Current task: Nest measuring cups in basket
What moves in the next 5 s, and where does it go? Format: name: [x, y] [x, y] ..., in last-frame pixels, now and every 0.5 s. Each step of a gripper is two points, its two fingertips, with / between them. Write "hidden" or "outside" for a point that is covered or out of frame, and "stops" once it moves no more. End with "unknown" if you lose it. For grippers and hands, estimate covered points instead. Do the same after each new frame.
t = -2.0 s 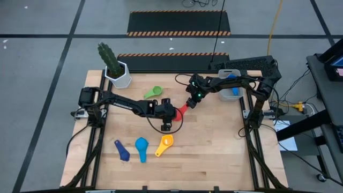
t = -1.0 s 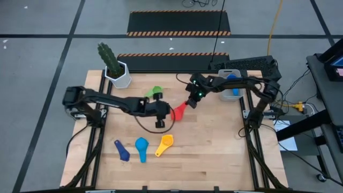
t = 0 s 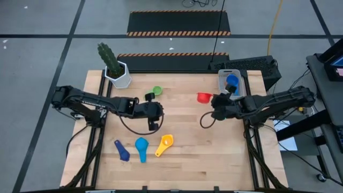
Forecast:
red measuring cup: [206, 98] [219, 80] [232, 78] [234, 80] stops
robot's left gripper: [163, 109]/[164, 113] [164, 107]/[164, 112] [162, 106]/[162, 111] [163, 102]/[164, 107] stops
robot's right gripper: [214, 95]/[214, 95] [226, 80]/[226, 80] [237, 78]/[237, 78] [237, 79]/[237, 79] [237, 78]/[237, 78] [235, 80]/[236, 79] [234, 83]/[235, 80] [234, 83]/[237, 78] [236, 83]/[239, 77] [238, 80]/[243, 75] [230, 80]/[235, 75]

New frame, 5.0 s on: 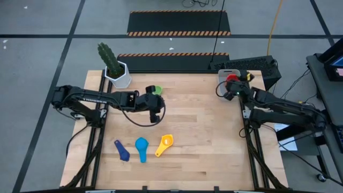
robot's right gripper: [230, 80]/[235, 75] [216, 83]/[221, 79] [220, 87]/[221, 87] [224, 88]/[224, 88] [230, 91]/[230, 91] [232, 91]/[232, 91] [234, 91]/[234, 91] [231, 90]/[231, 90] [234, 91]/[234, 91] [236, 90]/[236, 90] [223, 85]/[223, 85]

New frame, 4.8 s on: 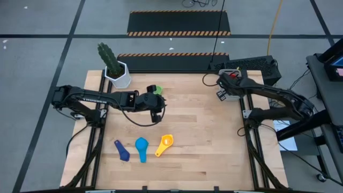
robot's left gripper: [166, 100]/[166, 104] [166, 100]/[167, 105] [163, 113]/[163, 117] [159, 133]/[159, 138] [153, 156]/[153, 161] [155, 164]/[154, 169] [150, 171]/[150, 176] [150, 171]/[150, 177] [150, 167]/[149, 176] [145, 160]/[145, 167] [143, 155]/[144, 162]
robot's right gripper: [229, 87]/[229, 87] [210, 91]/[210, 91] [197, 104]/[197, 104] [194, 106]/[194, 106] [195, 106]/[195, 106] [195, 107]/[195, 107] [194, 110]/[194, 110] stops

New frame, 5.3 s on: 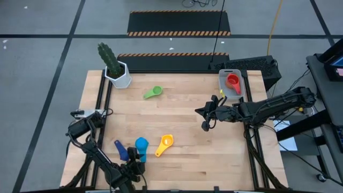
light blue measuring cup: [141, 148] [141, 144] [143, 141] [150, 119] [169, 107] [169, 103] [171, 109] [171, 109] [173, 110] [177, 108] [184, 104]
robot's left gripper: [143, 153]/[144, 160] [143, 154]/[143, 156] [144, 150]/[144, 150] [151, 128]/[151, 128] [167, 115]/[167, 116] [168, 110]/[168, 111] [169, 116]/[169, 117] [169, 116]/[169, 117] [170, 116]/[170, 117] [171, 114]/[171, 118] [165, 109]/[166, 117]
robot's right gripper: [195, 111]/[195, 111] [195, 111]/[195, 111] [195, 110]/[195, 110] [192, 106]/[192, 106] [188, 103]/[188, 103] [182, 104]/[184, 101] [172, 115]/[174, 110] [171, 118]/[172, 112] [171, 117]/[171, 113] [172, 113]/[172, 113] [181, 106]/[181, 106]

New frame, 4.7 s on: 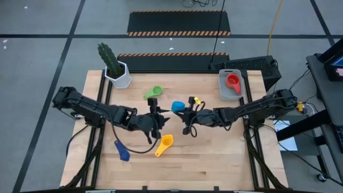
light blue measuring cup: [178, 107] [187, 102] [184, 106] [182, 109] [181, 111] [180, 111] [178, 110] [162, 119] [160, 138] [158, 150] [153, 154]
robot's left gripper: [169, 110]/[169, 117] [164, 108]/[165, 116] [174, 112]/[176, 119] [177, 114]/[177, 122] [178, 115]/[178, 123] [178, 118]/[178, 119] [174, 116]/[174, 116] [153, 127]/[153, 127] [153, 143]/[153, 143] [149, 155]/[149, 155] [141, 159]/[141, 159]
robot's right gripper: [174, 111]/[174, 111] [184, 106]/[184, 106] [188, 104]/[188, 104] [184, 111]/[184, 111] [184, 113]/[184, 113] [184, 113]/[184, 113] [185, 116]/[185, 112] [187, 126]/[187, 119] [180, 145]/[183, 143] [168, 150]/[170, 150] [166, 153]/[167, 154]

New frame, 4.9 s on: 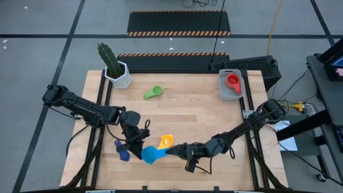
light blue measuring cup: [153, 154] [154, 153] [154, 153] [154, 153] [154, 153] [156, 150] [162, 141] [170, 127] [172, 114] [187, 92] [200, 80]
robot's left gripper: [142, 159]/[141, 160] [142, 158]/[141, 158] [142, 158]/[142, 158] [141, 158]/[141, 158] [141, 159]/[140, 160] [144, 156]/[143, 157] [153, 141]/[149, 147] [163, 112]/[161, 121] [160, 100]/[159, 109] [156, 95]/[156, 104] [154, 86]/[155, 95]
robot's right gripper: [165, 151]/[166, 151] [166, 153]/[167, 154] [167, 156]/[167, 156] [167, 156]/[167, 157] [166, 151]/[166, 153] [166, 151]/[166, 151] [170, 144]/[170, 144] [178, 134]/[178, 134] [180, 119]/[180, 119] [190, 90]/[190, 90] [211, 81]/[211, 81]

